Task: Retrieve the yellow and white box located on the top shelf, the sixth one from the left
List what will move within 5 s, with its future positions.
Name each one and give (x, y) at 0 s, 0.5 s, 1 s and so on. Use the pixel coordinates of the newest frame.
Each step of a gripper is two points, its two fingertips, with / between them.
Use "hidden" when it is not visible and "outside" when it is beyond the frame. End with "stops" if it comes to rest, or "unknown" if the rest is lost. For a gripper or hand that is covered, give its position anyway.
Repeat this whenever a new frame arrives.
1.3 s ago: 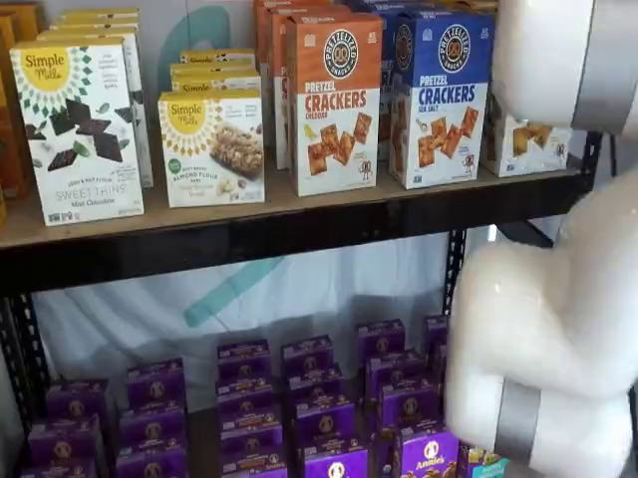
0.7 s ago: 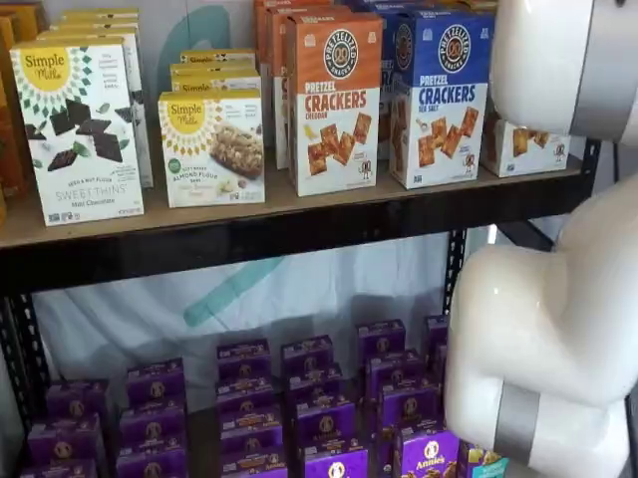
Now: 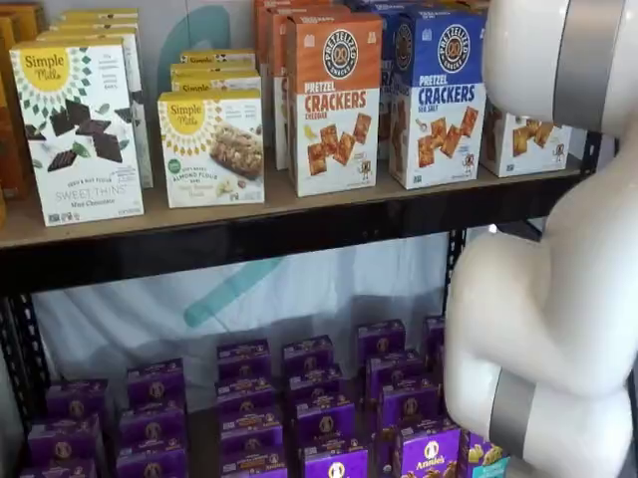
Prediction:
yellow and white pretzel cracker box: (535, 94) (535, 94) (535, 94) (535, 94) (535, 94) (536, 94) (538, 94) (539, 96) (540, 96) (538, 96) (553, 98)
robot gripper: (512, 77)/(583, 77) (515, 72)/(585, 72) (517, 68)/(587, 68) (518, 64)/(588, 64) (518, 59)/(587, 59) (516, 56)/(583, 56) (513, 57)/(579, 57) (512, 59)/(578, 59) (512, 60)/(578, 60) (512, 59)/(577, 59) (524, 63)/(591, 63)

